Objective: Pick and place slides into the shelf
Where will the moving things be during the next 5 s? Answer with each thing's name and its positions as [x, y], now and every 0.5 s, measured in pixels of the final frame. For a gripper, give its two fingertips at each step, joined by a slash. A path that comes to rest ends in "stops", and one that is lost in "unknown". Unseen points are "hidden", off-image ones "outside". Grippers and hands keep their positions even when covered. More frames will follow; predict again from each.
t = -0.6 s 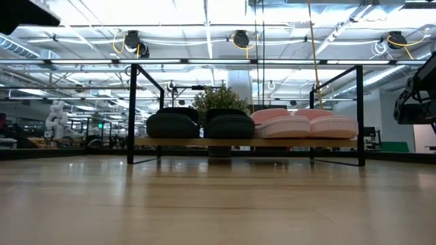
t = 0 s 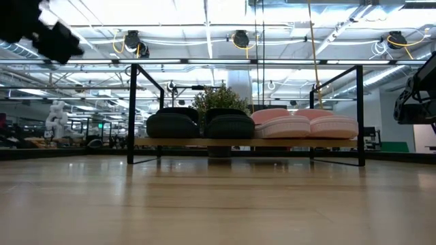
robot's left gripper: [81, 53]/[48, 32] [68, 35]/[28, 10] [60, 47]/[14, 21] [61, 40]/[15, 13] [60, 49]/[14, 24] [69, 75]/[38, 54] [70, 79]/[40, 60] [76, 79]/[49, 64] [79, 81]/[55, 68] [80, 77]/[56, 64] [80, 77]/[55, 64]
robot's right gripper: outside outside outside outside outside outside/[396, 12] outside outside/[410, 1] outside/[408, 8] outside/[399, 8] outside/[402, 26]

